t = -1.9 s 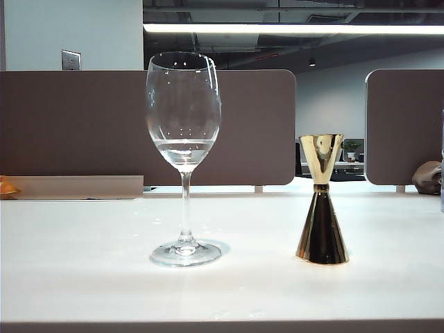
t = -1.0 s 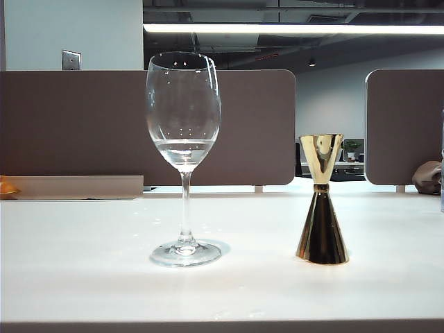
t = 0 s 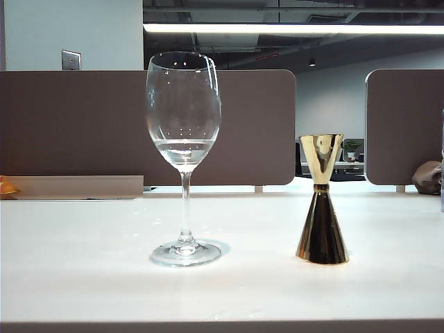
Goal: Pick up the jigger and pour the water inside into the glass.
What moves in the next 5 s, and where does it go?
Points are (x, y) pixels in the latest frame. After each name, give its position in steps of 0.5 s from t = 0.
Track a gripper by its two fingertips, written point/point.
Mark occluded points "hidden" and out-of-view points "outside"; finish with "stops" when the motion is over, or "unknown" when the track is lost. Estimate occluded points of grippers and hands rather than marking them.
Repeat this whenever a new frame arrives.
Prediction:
robot's left gripper: outside outside outside outside outside outside (11, 3)/(11, 2) (8, 5)/(8, 5) stops
robot's right gripper: outside outside outside outside outside (439, 60)/(440, 60) (389, 138)/(389, 138) (371, 153)/(386, 152) (331, 178)/(356, 177) (310, 190)/(335, 188) (301, 203)/(327, 200)

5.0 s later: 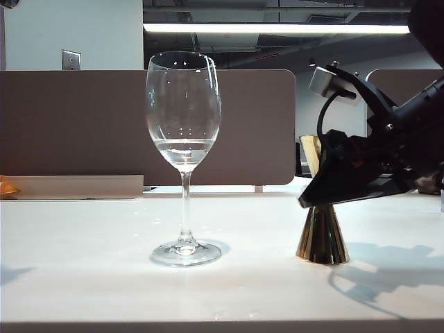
gold metal jigger: (322, 199) (323, 199) (322, 198) (317, 176) (316, 128) (315, 88) (311, 62) (311, 68) (313, 57) (277, 59) (251, 54)
robot's right gripper: (300, 203)/(326, 200) (305, 198)/(316, 197) (305, 192)/(311, 192) (301, 171)/(306, 171) (291, 116)/(296, 116) (301, 92)/(306, 91) (295, 63)/(300, 62) (294, 72)/(299, 71) (299, 60)/(303, 59) (263, 64)/(268, 63) (235, 61)/(240, 60)

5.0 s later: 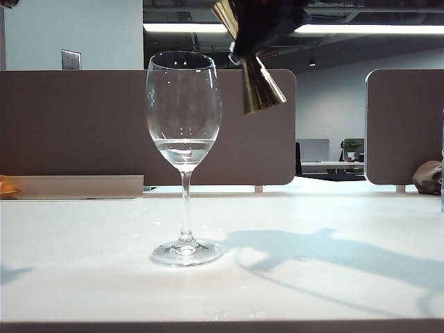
gold metal jigger: (248, 53) (242, 58) (247, 64) (243, 75) (245, 71) (240, 61) (230, 46) (230, 36) (227, 30) (227, 26) (288, 27)
robot's right gripper: (232, 58)/(237, 57) (227, 62)/(232, 61) (231, 69)/(235, 67) (223, 80)/(226, 77) (232, 81)/(233, 77) (229, 69)/(230, 65) (219, 54)/(219, 48) (219, 46)/(218, 40) (219, 43)/(217, 37) (215, 34)/(215, 28) (274, 28)/(279, 27)

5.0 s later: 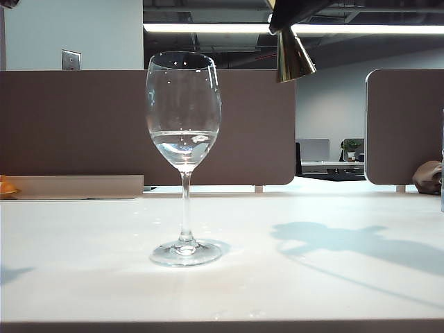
gold metal jigger: (286, 26) (323, 58) (336, 100) (358, 103) (368, 123) (362, 160) (346, 180) (339, 198) stops
robot's right gripper: (272, 28)/(276, 27) (311, 53)/(316, 53) (322, 96)/(328, 95) (349, 98)/(355, 98) (357, 117)/(363, 117) (349, 150)/(355, 150) (333, 171)/(339, 170) (325, 189)/(332, 188) (308, 189)/(346, 183) (332, 168)/(382, 163) (367, 143)/(420, 141)

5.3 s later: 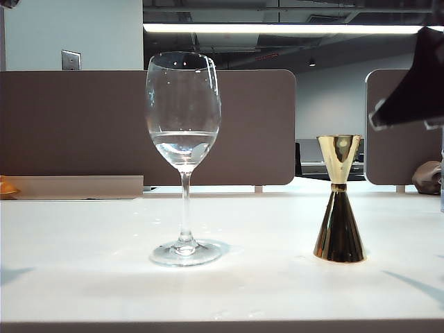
robot's left gripper: (8, 5)/(8, 5) (8, 5)/(8, 5) outside outside outside outside outside outside stops
robot's right gripper: (374, 119)/(427, 119) (430, 48)/(437, 50) (440, 63)/(441, 63) (441, 66)/(442, 66) (441, 67)/(442, 67) (441, 67)/(442, 67) (441, 67)/(442, 67) (441, 67)/(442, 67) (441, 67)/(442, 67) outside outside

